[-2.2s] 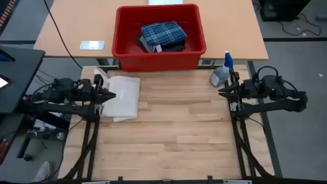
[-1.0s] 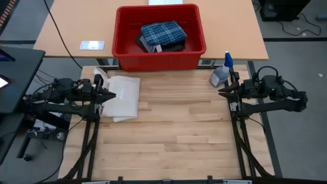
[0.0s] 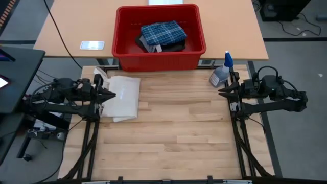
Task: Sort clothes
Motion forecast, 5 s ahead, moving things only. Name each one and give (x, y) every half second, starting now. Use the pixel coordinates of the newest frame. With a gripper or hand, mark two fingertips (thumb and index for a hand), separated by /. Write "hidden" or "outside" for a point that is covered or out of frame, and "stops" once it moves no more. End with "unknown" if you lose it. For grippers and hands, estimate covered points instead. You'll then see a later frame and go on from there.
hand on the right: outside outside outside outside outside outside outside outside outside (200, 176)/(200, 156) (192, 168)/(194, 148)
robot's left gripper: (117, 95)/(117, 96) (117, 93)/(117, 95) (124, 74)/(124, 74) (128, 64)/(128, 64) (117, 47)/(117, 47) (116, 41)/(117, 41) (115, 38)/(116, 38) (127, 37)/(128, 37) (128, 36)/(129, 36) (134, 35)/(135, 35) (129, 29)/(130, 29)
robot's right gripper: (217, 94)/(217, 91) (217, 94)/(217, 91) (219, 82)/(219, 80) (243, 47)/(243, 46) (227, 37)/(228, 37) (208, 34)/(209, 34) (193, 40)/(194, 40) (177, 31)/(177, 31) (170, 30)/(171, 29) (183, 15)/(184, 15) (179, 9)/(179, 8)

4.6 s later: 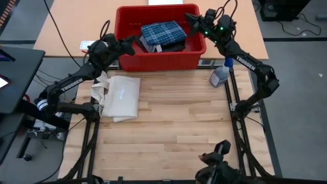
hand on the right: (200, 176)/(200, 156) (190, 166)/(193, 146) (185, 155)/(191, 136) (186, 148)/(196, 129) (185, 148)/(198, 127) (182, 145)/(195, 125) (181, 143)/(194, 124) (184, 141)/(196, 121) (183, 140)/(195, 121) (184, 145)/(196, 126) (185, 150)/(197, 131)
robot's left gripper: (134, 35)/(134, 35) (130, 29)/(130, 29) (130, 30)/(130, 30) (128, 30)/(129, 30) (129, 32)/(129, 32) (129, 33)/(130, 33) (129, 34)/(130, 34) stops
robot's right gripper: (185, 13)/(186, 13) (174, 9)/(174, 8) (168, 15)/(168, 15) (169, 25)/(174, 23) (172, 36)/(178, 26) (169, 42)/(173, 32) (171, 43)/(174, 33) (174, 44)/(176, 34) (170, 40)/(174, 30) (172, 32)/(173, 30) (173, 43)/(174, 42)

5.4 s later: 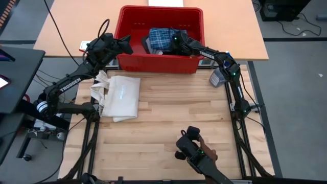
blue plaid garment: (167, 39) (165, 37) (165, 37) (163, 38) (162, 36) (162, 36) (162, 36) (161, 36) (163, 33) (166, 27) (164, 27)
hand on the left: outside outside outside outside outside (145, 167)/(129, 145) (150, 163)/(137, 138) (153, 161)/(140, 137) (155, 161)/(140, 138) (155, 162)/(138, 140) (147, 172)/(131, 146)
hand on the right: (185, 154)/(198, 135) (186, 152)/(206, 134) (184, 148)/(200, 129) (182, 148)/(195, 129) (181, 153)/(194, 133) (180, 155)/(193, 134) (180, 154)/(194, 133) (179, 154)/(192, 132) (177, 157)/(190, 134) (178, 162)/(193, 138) (182, 170)/(195, 143)
robot's left gripper: (130, 35)/(130, 35) (130, 35)/(130, 35) (130, 36)/(131, 36) (131, 37)/(131, 37) (136, 35)/(136, 35) (151, 36)/(154, 40) (156, 35)/(161, 44) (158, 37)/(163, 45) (157, 34)/(163, 42) (157, 34)/(163, 40) (158, 32)/(158, 32)
robot's right gripper: (177, 47)/(178, 45) (176, 42)/(182, 35) (172, 42)/(178, 34) (170, 44)/(174, 37) (172, 38)/(172, 38) (171, 39)/(171, 38) (170, 35)/(170, 35) (169, 34)/(169, 33) (164, 30)/(164, 30) (166, 26)/(166, 25) (167, 25)/(167, 24)

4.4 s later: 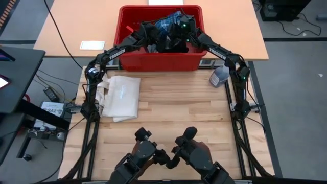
blue plaid garment: (167, 27) (165, 27) (162, 28) (161, 41) (160, 55) (161, 70) (169, 91) (170, 106) (169, 122) (167, 135) (163, 142)
hand on the left: (156, 159)/(139, 139) (149, 170)/(132, 145) (141, 181)/(125, 151) outside outside outside outside outside outside outside outside
hand on the right: (177, 160)/(192, 137) (181, 168)/(195, 142) (184, 176)/(197, 147) outside outside outside outside outside outside outside outside
robot's left gripper: (156, 34)/(163, 41) (159, 34)/(160, 35) (152, 31)/(152, 31) (153, 48)/(153, 49) (150, 62)/(150, 63) (147, 73)/(147, 74) (151, 89)/(151, 90) (151, 105)/(151, 105) (149, 118)/(149, 119) (146, 136)/(146, 137) (138, 141)/(138, 149)
robot's right gripper: (165, 27)/(166, 26) (166, 26)/(166, 25) (169, 28)/(169, 27) (167, 44)/(167, 44) (163, 59)/(163, 58) (165, 74)/(165, 74) (172, 90)/(172, 90) (172, 108)/(172, 107) (171, 120)/(170, 120) (169, 137)/(169, 136) (173, 146)/(171, 140)

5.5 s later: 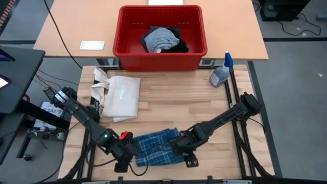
blue plaid garment: (158, 148) (159, 148) (159, 149) (153, 148) (137, 151) (133, 152) stops
robot's left gripper: (134, 150)/(132, 161) (148, 142)/(148, 153) (162, 141)/(163, 151) (153, 141)/(153, 150) (137, 144)/(137, 154) (138, 141)/(138, 151) (141, 122)/(144, 131) (141, 97)/(144, 105) (146, 65)/(150, 70) (151, 31)/(155, 34) (152, 27)/(156, 29)
robot's right gripper: (186, 160)/(185, 151) (182, 150)/(183, 142) (192, 151)/(194, 143) (196, 146)/(198, 139) (196, 141)/(198, 134) (195, 142)/(197, 135) (183, 145)/(185, 138) (167, 117)/(170, 112) (166, 69)/(170, 65) (182, 27)/(186, 23) (173, 28)/(177, 25)

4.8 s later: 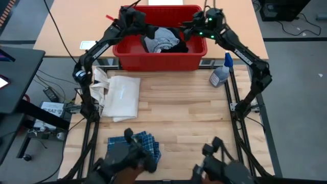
light gray garment: (161, 40) (161, 40) (161, 40) (161, 40) (161, 40) (162, 41) (162, 41) (162, 41) (165, 42) stops
hand on the left: (145, 168)/(132, 148) (146, 150)/(131, 131) (147, 149)/(131, 129) (150, 148)/(132, 128) (154, 157)/(138, 133) (150, 151)/(133, 129) (147, 144)/(128, 126) (148, 142)/(129, 124) (148, 146)/(130, 126) (149, 153)/(132, 129) (146, 149)/(129, 127)
hand on the right: (199, 177)/(208, 155) (184, 154)/(194, 135) (179, 150)/(192, 133) (181, 144)/(197, 128) (180, 151)/(194, 131) (181, 152)/(194, 131) (182, 152)/(194, 130) stops
robot's left gripper: (154, 25)/(158, 27) (152, 33)/(155, 34) (150, 39)/(154, 39) (151, 36)/(157, 36) (154, 46)/(160, 47) (165, 46)/(166, 45) (152, 29)/(154, 29) (147, 36)/(154, 35) (155, 43)/(159, 42) (158, 41)/(161, 41) (154, 39)/(158, 39)
robot's right gripper: (177, 27)/(182, 24) (169, 32)/(173, 30) (168, 38)/(173, 37) (172, 31)/(179, 31) (168, 32)/(175, 30) (166, 32)/(173, 27) (168, 32)/(175, 28) (168, 34)/(174, 29) stops

